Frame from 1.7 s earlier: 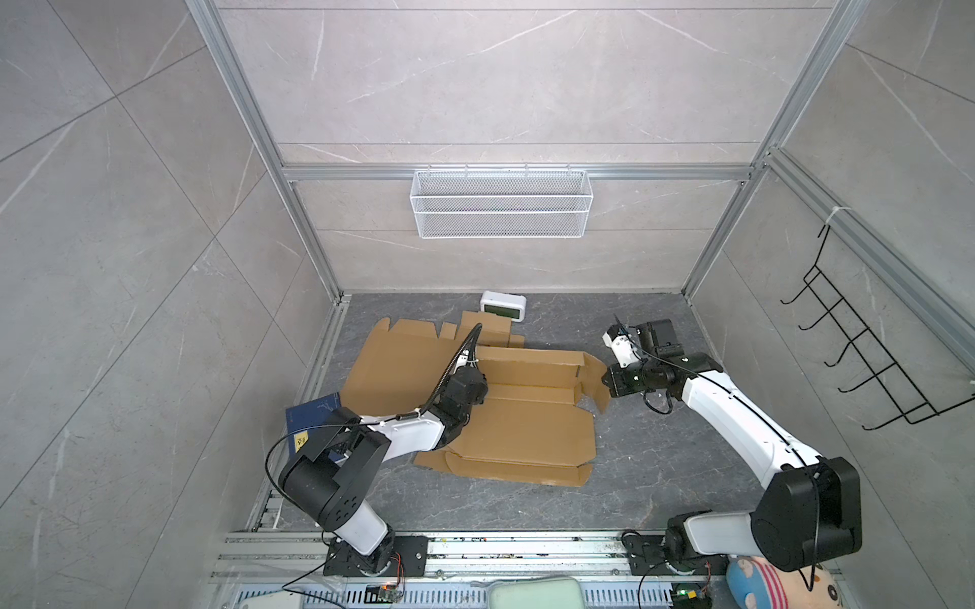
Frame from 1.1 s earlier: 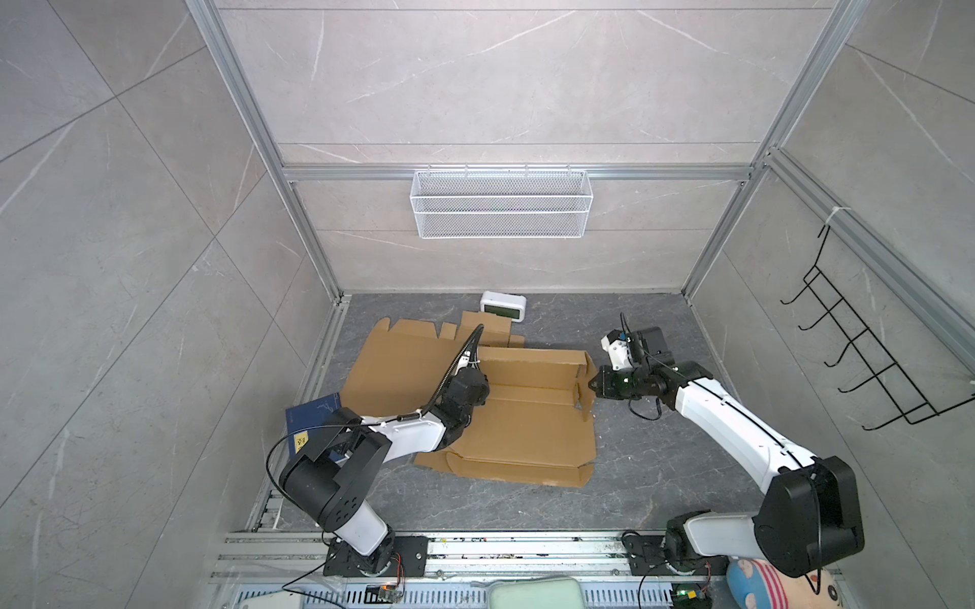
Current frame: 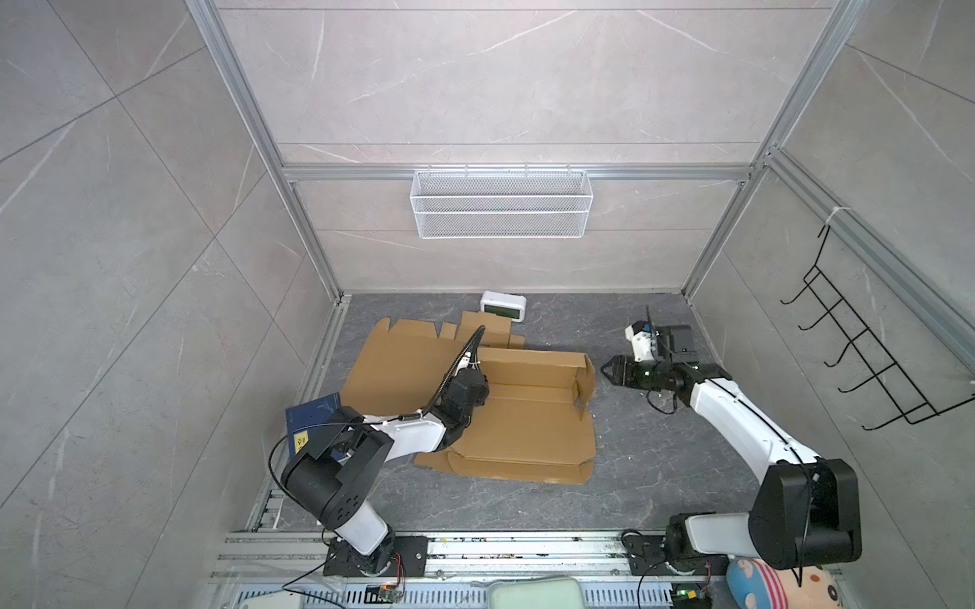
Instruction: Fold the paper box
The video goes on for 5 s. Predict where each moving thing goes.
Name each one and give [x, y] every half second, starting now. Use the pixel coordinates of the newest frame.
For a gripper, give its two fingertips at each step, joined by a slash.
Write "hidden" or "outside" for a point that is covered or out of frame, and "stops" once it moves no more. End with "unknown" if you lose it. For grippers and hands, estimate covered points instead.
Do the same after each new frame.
brown cardboard box being folded: [523, 414] [523, 413] [524, 413] [526, 413] [528, 413] [530, 413] [533, 413] [530, 411] [514, 411] [521, 427] [537, 434]
robot's left gripper: [468, 369]/[470, 370] [468, 370]/[470, 370] [469, 370]/[471, 370] [468, 372]/[470, 372] [472, 373]/[473, 373] [475, 370]/[477, 370] [475, 370]/[477, 370] [476, 367]/[478, 368] [467, 352]/[468, 353] [487, 372]/[488, 373] [509, 387]/[514, 392]
robot's right gripper: [602, 370]/[621, 372] [574, 396]/[593, 390] [567, 378]/[584, 373] [580, 370]/[583, 370] [584, 372]/[587, 372] [588, 373]/[591, 373] [586, 373]/[592, 374] [579, 373]/[608, 375] [603, 361]/[636, 363] [595, 359]/[625, 362] [570, 378]/[595, 380]

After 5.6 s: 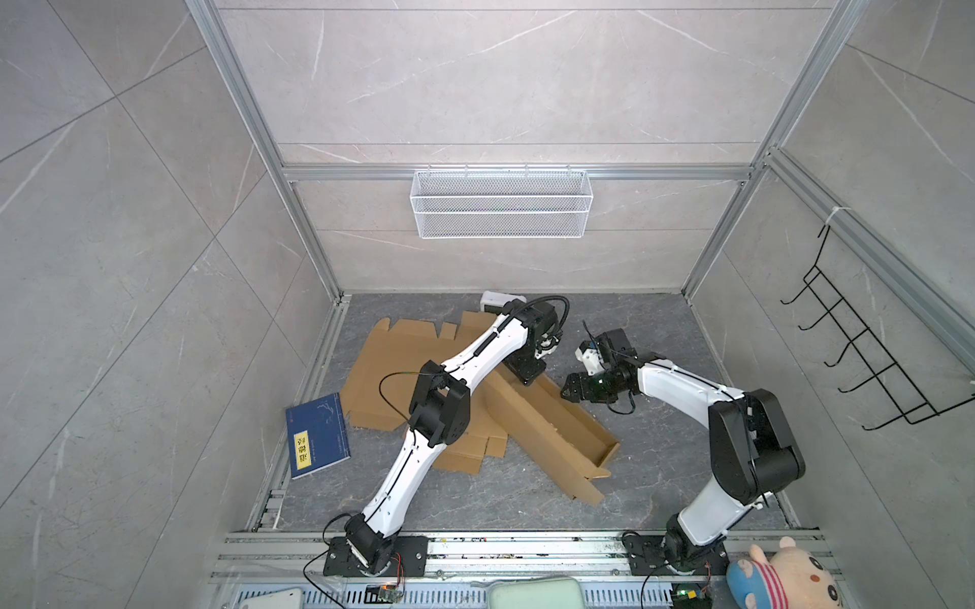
brown cardboard box being folded: [547, 428] [550, 428] [556, 420] [593, 411] [587, 414] [586, 412] [586, 410] [585, 408] [560, 396] [568, 377] [575, 364]
flat cardboard sheet: [439, 390] [439, 390] [439, 390] [439, 390] [439, 390] [439, 390] [439, 390] [439, 390] [432, 387] [424, 381] [421, 378]
robot's left gripper: [516, 371]/[528, 384] [513, 328]/[530, 339] [502, 318]/[520, 329] [483, 306]/[503, 314] [468, 313]/[489, 319] [447, 341]/[468, 342] [441, 340]/[462, 340] [443, 340]/[463, 341] [444, 337]/[464, 337] [446, 335]/[466, 336] [464, 327]/[483, 331]
robot's right gripper: [562, 395]/[585, 396] [557, 397]/[575, 397] [565, 391]/[579, 394] [610, 395]/[623, 406] [612, 403]/[632, 419] [587, 368]/[613, 362] [579, 372]/[600, 361] [582, 370]/[601, 364] [598, 383]/[615, 387] [606, 398]/[618, 408] [612, 388]/[632, 402]

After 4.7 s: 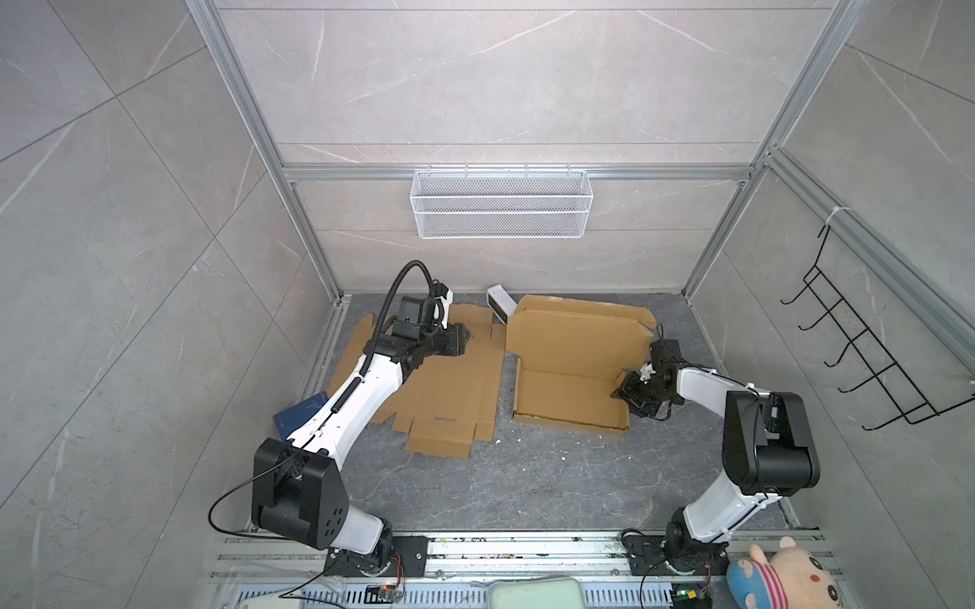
robot's left gripper: [449, 333]/[469, 334] [479, 326]/[495, 332] [494, 325]/[507, 332] [502, 332]/[513, 338] [506, 333]/[516, 339] [506, 329]/[515, 334] [502, 332]/[508, 335] [509, 335]/[510, 335] [511, 329]/[512, 330] [514, 330]/[515, 331] [517, 338]/[518, 338]
robot's right gripper: [612, 396]/[624, 407] [630, 375]/[653, 389] [634, 348]/[657, 353] [625, 341]/[644, 341] [627, 339]/[639, 338] [627, 339]/[637, 338] [619, 344]/[631, 342] [622, 348]/[625, 347] [622, 343]/[624, 343] [618, 340]/[620, 340] [620, 350]/[622, 350]

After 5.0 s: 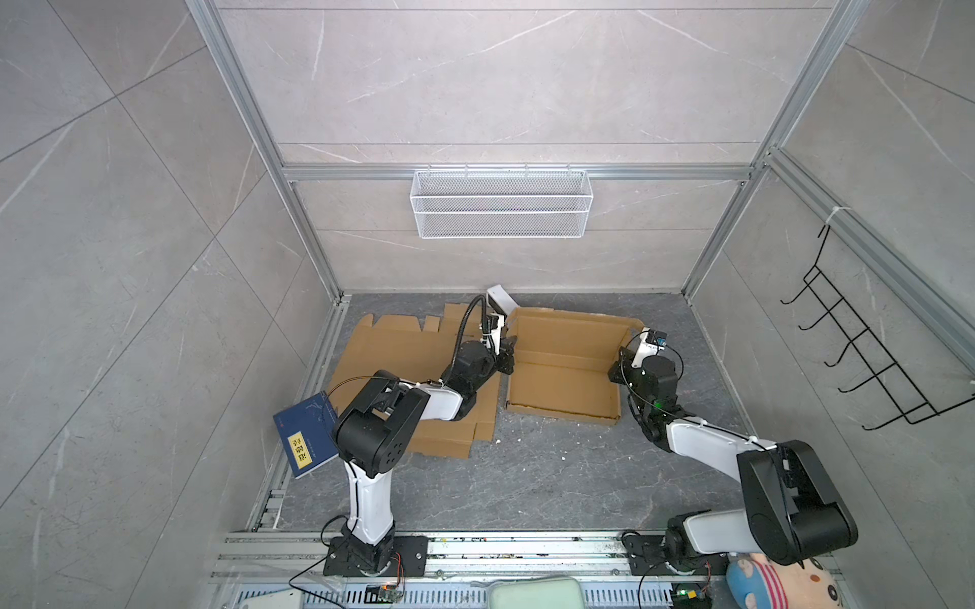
brown cardboard box being folded: [570, 365] [575, 371] [580, 375] [582, 380] [585, 381] [584, 384] [580, 387] [576, 390] [572, 394] [568, 398] [565, 399]
robot's left gripper: [517, 338]/[518, 338] [525, 344]/[525, 344] [528, 350]/[529, 350] [527, 356]/[528, 356] [531, 353]/[532, 353] [534, 356]/[535, 356] [529, 364]/[529, 364] [518, 363]/[519, 363] stops
robot's right gripper: [620, 350]/[622, 350] [627, 358]/[628, 358] [630, 362]/[632, 363] [630, 368]/[631, 369] [631, 370]/[632, 370] [633, 371]/[634, 372] [630, 377]/[632, 378] [598, 385]/[617, 387] [613, 382]/[637, 375] [592, 375]/[608, 356] [569, 378]/[577, 361]

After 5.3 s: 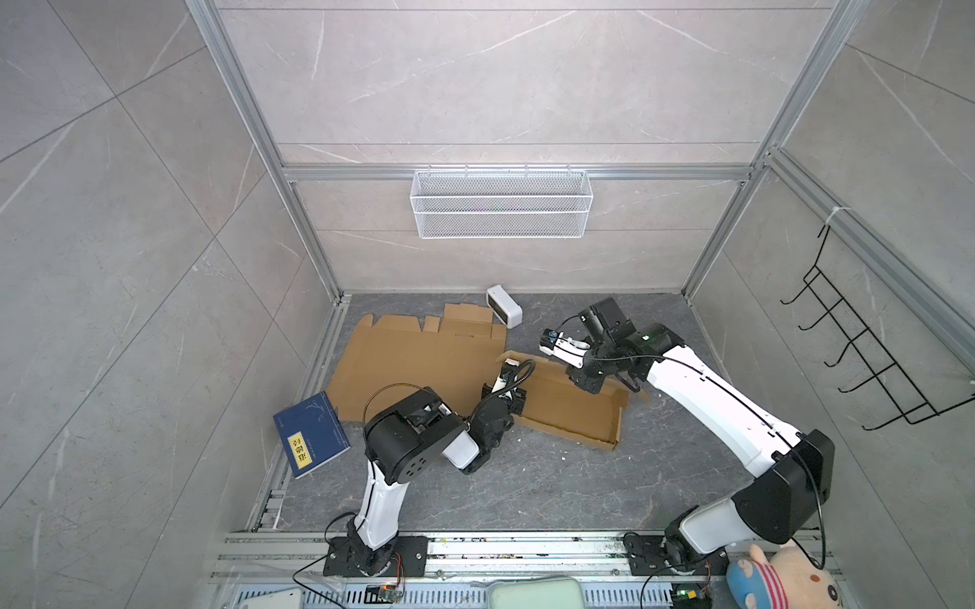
robot's left gripper: [513, 369]/[514, 369] [497, 383]/[507, 387] [476, 378]/[494, 384] [440, 350]/[462, 352] [446, 343]/[466, 344] [468, 341]/[489, 342] [486, 360]/[504, 359] [492, 370]/[507, 368] [496, 384]/[507, 382] [502, 371]/[518, 368] [507, 369]/[516, 368]
robot's right gripper: [569, 373]/[571, 370] [564, 392]/[565, 390] [566, 403]/[567, 401] [560, 408]/[560, 406] [554, 415]/[558, 396] [562, 396]/[573, 378] [613, 383]/[634, 390] [604, 401]/[622, 410] [602, 407]/[620, 416] [610, 387]/[625, 401] [604, 387]/[619, 404]

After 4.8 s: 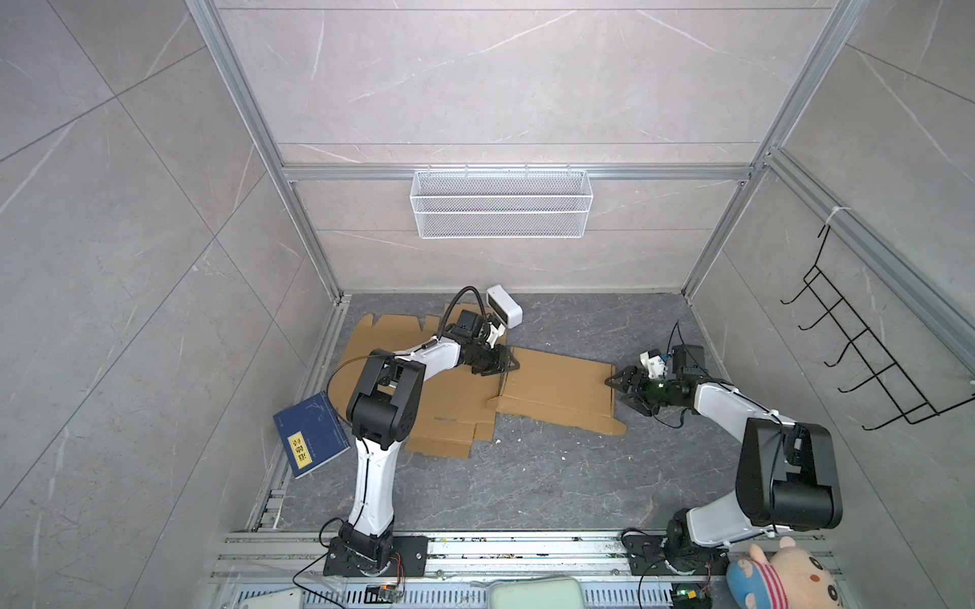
brown cardboard box being folded: [558, 390] [558, 391] [558, 390] [553, 388] [551, 382] [553, 380] [552, 378] [550, 376] [544, 374] [535, 376] [528, 379]
robot's left gripper: [507, 369]/[519, 367] [506, 368]/[511, 366] [505, 368]/[509, 367] [493, 372]/[506, 368] [522, 376]/[536, 403] [529, 376]/[533, 407] [534, 370]/[534, 396] [535, 368]/[534, 386] [528, 367]/[527, 382] [522, 358]/[523, 374] [515, 371]/[517, 385]
robot's right gripper: [606, 382]/[621, 398] [601, 390]/[618, 410] [589, 389]/[603, 408] [586, 389]/[592, 404] [588, 382]/[591, 400] [588, 380]/[589, 399] [589, 378]/[590, 396] [590, 375]/[590, 397] [591, 368]/[593, 396] [610, 348]/[617, 371] [601, 371]/[615, 381]

